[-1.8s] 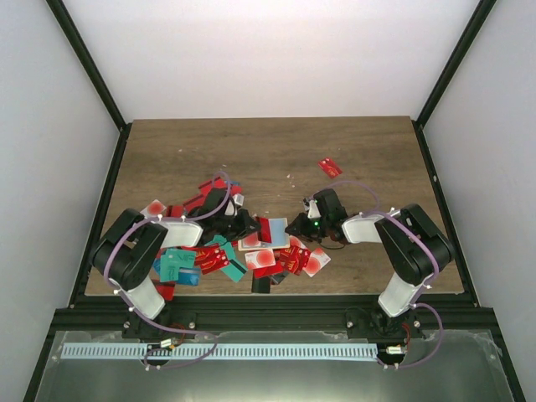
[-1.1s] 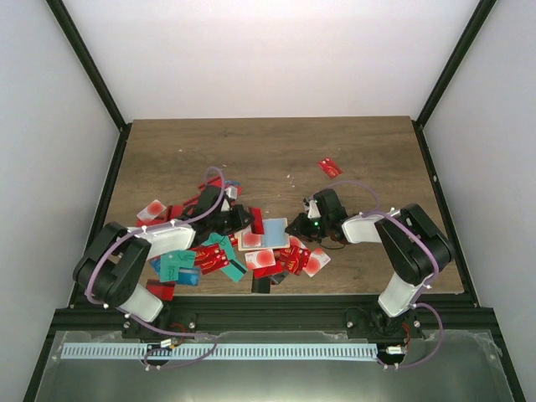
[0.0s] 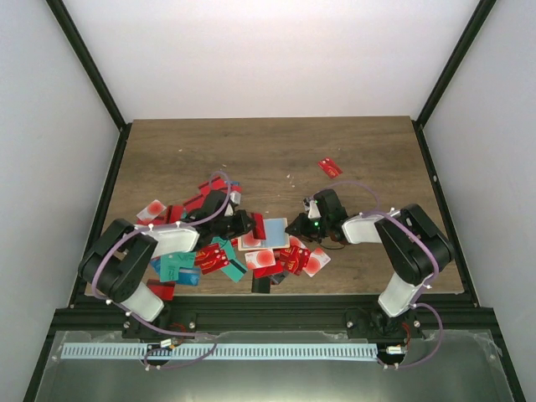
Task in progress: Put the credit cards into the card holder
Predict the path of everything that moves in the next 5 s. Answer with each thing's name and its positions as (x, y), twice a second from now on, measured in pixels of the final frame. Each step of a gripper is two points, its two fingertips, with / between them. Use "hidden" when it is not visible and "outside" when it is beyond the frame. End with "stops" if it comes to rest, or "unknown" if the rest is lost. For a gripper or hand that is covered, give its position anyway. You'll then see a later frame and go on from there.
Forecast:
red card with black stripe: (256, 225) (257, 225) (257, 224) (257, 223) (258, 227) (260, 229) (266, 230) (272, 227) (280, 224) (278, 221) (269, 223)
robot's left gripper: (255, 223)/(256, 223) (255, 224)/(256, 224) (256, 223)/(257, 223) (256, 221)/(256, 221) (256, 224)/(256, 224) (259, 227)/(259, 227) (263, 228)/(264, 227) (270, 224)/(270, 224) (279, 221)/(279, 221) (278, 219)/(278, 219) (268, 217)/(268, 217)

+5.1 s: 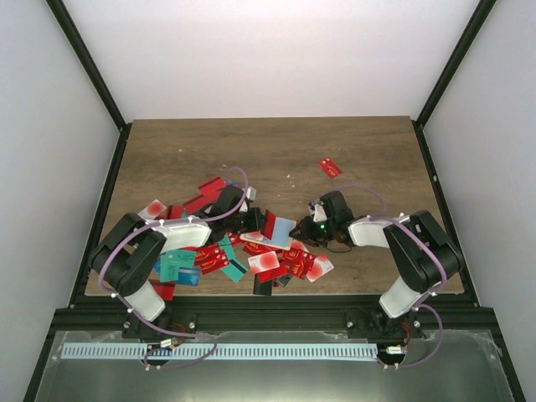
red card with black stripe: (266, 224) (267, 228) (266, 229) (264, 229) (250, 229) (243, 229) (236, 230) (231, 230) (251, 229) (256, 229) (256, 229)
beige card holder with clear sleeves: (268, 231) (267, 231) (267, 232) (267, 234) (266, 234) (264, 236) (261, 237) stops
robot's left gripper: (266, 220)/(267, 219) (266, 225)/(267, 225) (267, 226)/(267, 226) (264, 226)/(265, 226) (251, 223)/(251, 223) (230, 226)/(231, 226) (225, 228)/(226, 228) (229, 227)/(230, 227) (251, 226)/(252, 226) stops
robot's right gripper: (290, 234)/(295, 237) (286, 231)/(292, 233) (284, 229)/(286, 229) (288, 231)/(288, 231) (273, 228)/(273, 228) (252, 227)/(256, 228) (234, 226)/(241, 228) (234, 226)/(241, 227) (274, 229)/(282, 231) (281, 237)/(288, 238) (280, 236)/(287, 238)

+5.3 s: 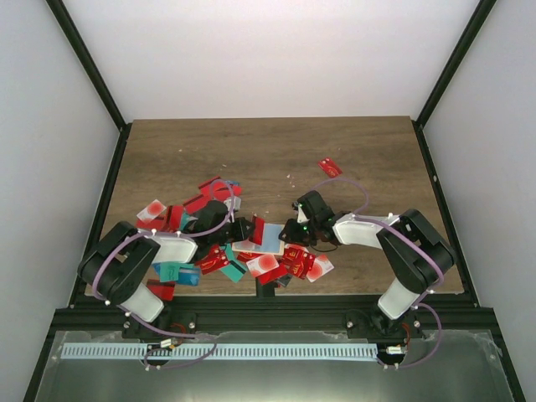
red card with black stripe: (255, 229) (255, 232) (256, 233) (257, 235) (260, 236) (264, 236) (270, 235) (268, 235) (263, 234) stops
robot's left gripper: (255, 226)/(255, 226) (254, 227)/(255, 227) (254, 229)/(255, 229) (254, 231)/(255, 231) (258, 232)/(258, 232) (261, 232)/(262, 232) (268, 231)/(268, 231) (263, 232)/(270, 231) (251, 230)/(270, 229) (234, 222)/(254, 222) (218, 221)/(237, 223)

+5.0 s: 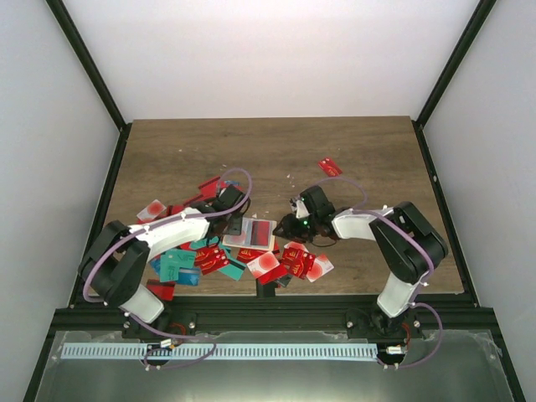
beige card holder with clear sleeves: (250, 234) (249, 234) (248, 233) (247, 232) (251, 233) (255, 233) (257, 233) stops
robot's left gripper: (218, 221)/(236, 223) (222, 225)/(229, 226) (228, 226)/(229, 227) (232, 227)/(232, 227) (244, 228)/(245, 228) (244, 230)/(244, 230) (243, 230)/(244, 230) (248, 232)/(250, 232) (250, 232)/(252, 232) (250, 232)/(253, 231) (247, 211)/(259, 210)
robot's right gripper: (274, 232)/(282, 235) (268, 231)/(276, 234) (267, 229)/(274, 233) (264, 222)/(270, 226) (258, 219)/(263, 222) (250, 225)/(255, 227) (247, 225)/(251, 228) (246, 225)/(251, 227) (256, 211)/(260, 211) (260, 232)/(263, 232) (260, 232)/(262, 232)

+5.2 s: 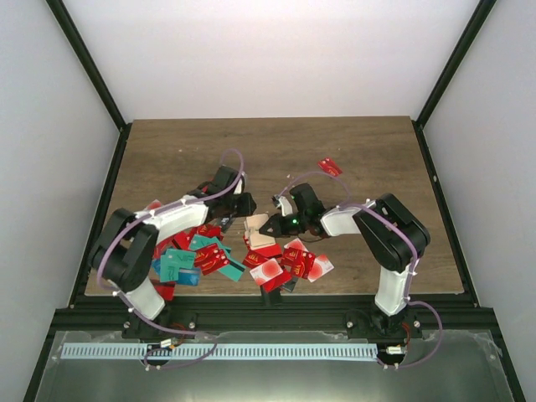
robot's left gripper: (248, 207)/(256, 206) (252, 216)/(254, 216) stops

